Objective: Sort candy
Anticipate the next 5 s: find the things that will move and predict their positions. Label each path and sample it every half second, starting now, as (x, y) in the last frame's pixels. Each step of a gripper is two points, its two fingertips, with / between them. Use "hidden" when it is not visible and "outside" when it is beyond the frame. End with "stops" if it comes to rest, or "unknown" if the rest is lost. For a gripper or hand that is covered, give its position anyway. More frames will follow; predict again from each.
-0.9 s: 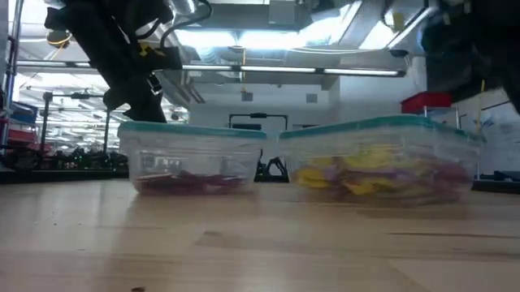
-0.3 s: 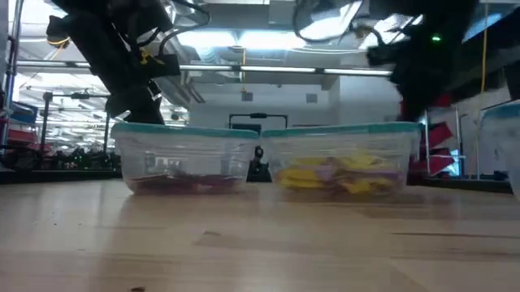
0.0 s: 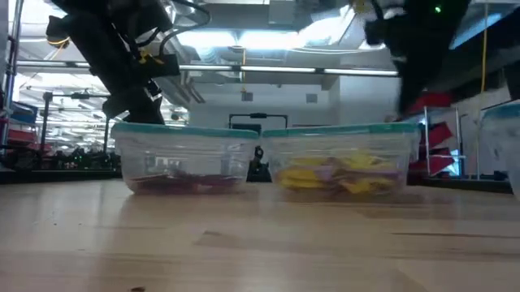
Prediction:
teal-lidded clear container with red candy: (186, 159) (184, 159) (182, 159) (182, 159) (184, 159) (169, 159) (156, 159) (151, 159) stops
teal-lidded clear container with yellow candy: (340, 161) (339, 161) (338, 161) (338, 161) (338, 161) (322, 161) (309, 161) stops
blue-lidded clear container with a few candies: (513, 153) (513, 153) (513, 153) (512, 155) (491, 162) (461, 166) (444, 166) stops
left gripper: (162, 152)/(168, 149) (159, 153)/(167, 152) (157, 154)/(165, 152) (158, 155)/(166, 153) (159, 155)/(167, 153) (159, 156)/(167, 154) (158, 156)/(166, 154) (159, 99)/(166, 97) (150, 43)/(155, 39) (124, 40)/(128, 37) (113, 45)/(117, 41)
right gripper: (397, 114)/(403, 116) (350, 133)/(357, 135) outside outside (497, 161)/(505, 162) (435, 158)/(443, 159) (382, 152)/(390, 153) (395, 97)/(401, 99) (420, 41)/(425, 45) (432, 33)/(436, 36) (439, 31)/(442, 35)

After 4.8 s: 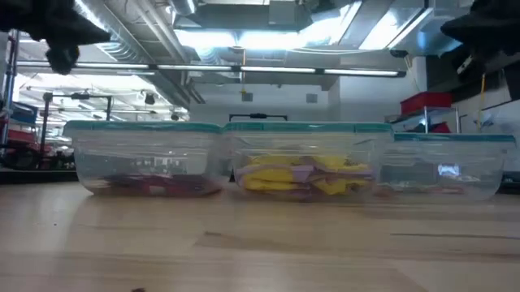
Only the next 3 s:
left gripper: (108, 39)/(111, 35) (121, 54)/(125, 50) (134, 70)/(138, 66) (140, 76)/(143, 72) stops
right gripper: (440, 28)/(443, 32) (438, 37)/(441, 41) (435, 46)/(439, 51) stops

